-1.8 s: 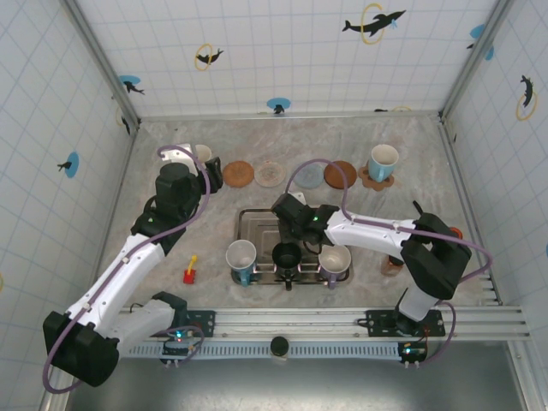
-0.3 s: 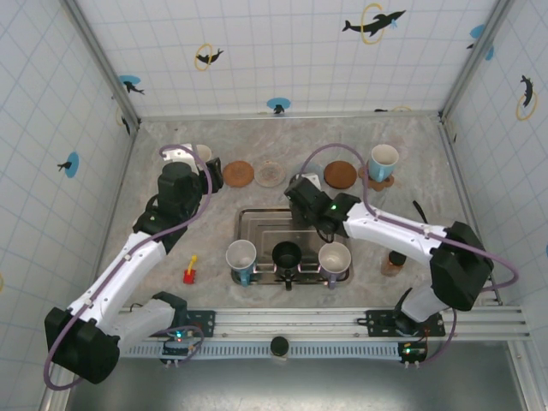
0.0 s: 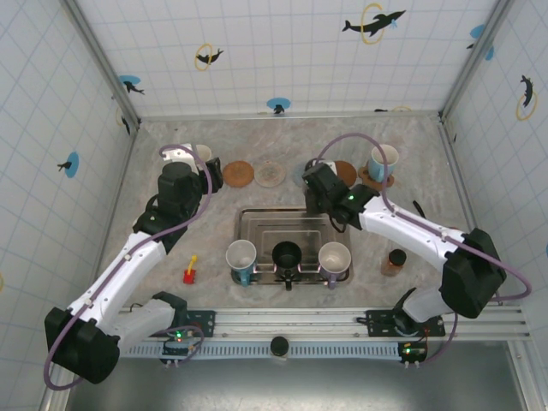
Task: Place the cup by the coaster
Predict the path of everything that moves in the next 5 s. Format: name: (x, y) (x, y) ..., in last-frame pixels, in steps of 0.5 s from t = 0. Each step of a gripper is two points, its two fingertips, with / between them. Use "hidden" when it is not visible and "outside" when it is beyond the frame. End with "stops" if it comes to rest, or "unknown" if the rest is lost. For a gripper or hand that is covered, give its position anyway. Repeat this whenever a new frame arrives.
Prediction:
grey mug: (317, 177) (337, 167) (343, 160) (344, 157) (344, 158) (343, 159) stops
robot's right gripper: (315, 195)/(319, 195) (338, 183)/(342, 183) (342, 173)/(345, 173) (341, 167)/(344, 167) (340, 169)/(344, 169) (340, 170)/(343, 170) stops

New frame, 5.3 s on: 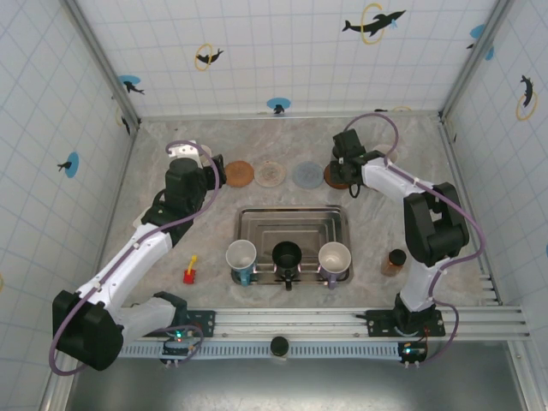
robot's left gripper: (199, 161)/(220, 157) (199, 161)/(220, 156) (198, 161)/(219, 157) (200, 162)/(221, 158) (203, 161)/(224, 158) (200, 166)/(219, 163) (196, 202)/(213, 199) (204, 220)/(218, 218) (216, 237)/(231, 238) (216, 254)/(231, 255) (228, 268)/(243, 270)
robot's right gripper: (339, 174)/(343, 174) (333, 173)/(351, 174) (337, 162)/(360, 163) (322, 153)/(345, 158) (303, 154)/(326, 157) (298, 147)/(321, 150) (298, 152)/(320, 156) (299, 150)/(321, 154) (296, 153)/(318, 157) (293, 158)/(314, 162) (292, 160)/(313, 164)

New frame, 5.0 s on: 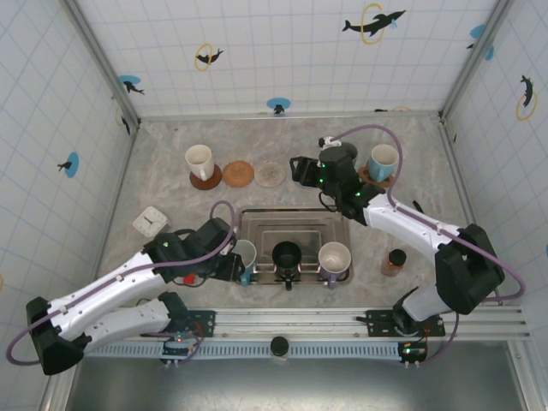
blue mug with white interior: (241, 260) (241, 260) (244, 259) (245, 257) (245, 245) (241, 222) (239, 184) (232, 164) stops
robot's left gripper: (228, 267)/(243, 270) (237, 278)/(252, 281) (240, 277)/(250, 278) (241, 275)/(245, 275) (238, 263)/(242, 264) (239, 242)/(242, 242) (238, 204)/(242, 204) (235, 182)/(238, 182) stops

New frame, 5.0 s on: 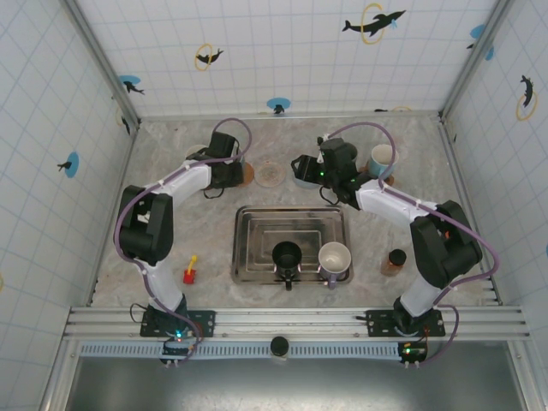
robot's left gripper: (233, 179)/(236, 179) (233, 180)/(236, 180) (233, 181)/(237, 181) (233, 181)/(237, 180) (232, 180)/(238, 179) (230, 177)/(240, 176) (222, 168)/(233, 165) (220, 169)/(230, 167) (218, 167)/(228, 165) stops
robot's right gripper: (293, 163)/(310, 167) (293, 164)/(310, 168) (292, 165)/(309, 169) (292, 165)/(309, 170) (292, 165)/(309, 170) (292, 165)/(309, 170) (292, 163)/(309, 167) (299, 171)/(319, 171) (323, 207)/(346, 203) (339, 236)/(363, 233) (341, 253)/(365, 251)

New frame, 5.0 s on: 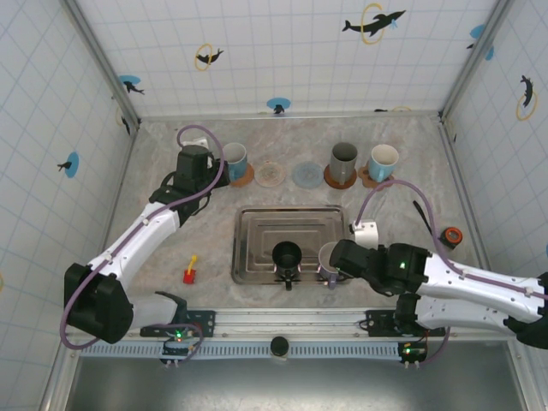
lavender mug: (334, 263) (334, 263) (334, 263) (334, 263) (334, 263) (334, 262) (334, 261) (335, 260) (338, 255) (339, 250) (337, 237)
robot's right gripper: (341, 254)/(365, 251) (332, 263)/(355, 262) (327, 270)/(350, 270) (324, 275)/(346, 275) (323, 276)/(344, 276) (323, 277)/(340, 277) (329, 278)/(337, 277) (335, 277)/(339, 277) (338, 274)/(343, 273) (339, 268)/(343, 268) (340, 257)/(344, 257)

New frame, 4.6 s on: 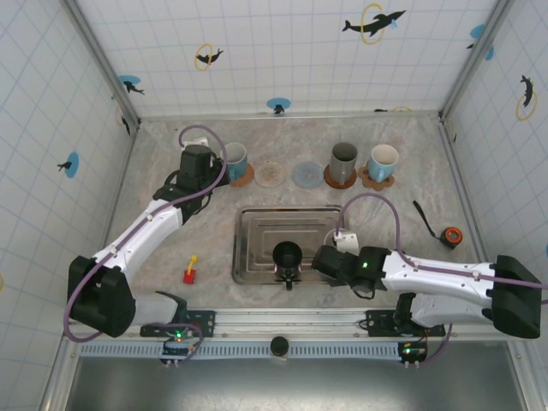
lavender mug: (339, 249) (337, 235) (331, 217) (318, 199) (309, 180) (307, 172) (307, 168) stops
robot's right gripper: (339, 267)/(344, 267) (340, 254)/(344, 254) (332, 236)/(336, 235) (321, 213)/(325, 213) (311, 194)/(315, 193) (309, 188)/(312, 188) (309, 184)/(313, 184) (310, 182)/(313, 181) (311, 182)/(315, 181) (309, 182)/(313, 181) (306, 180)/(310, 180)

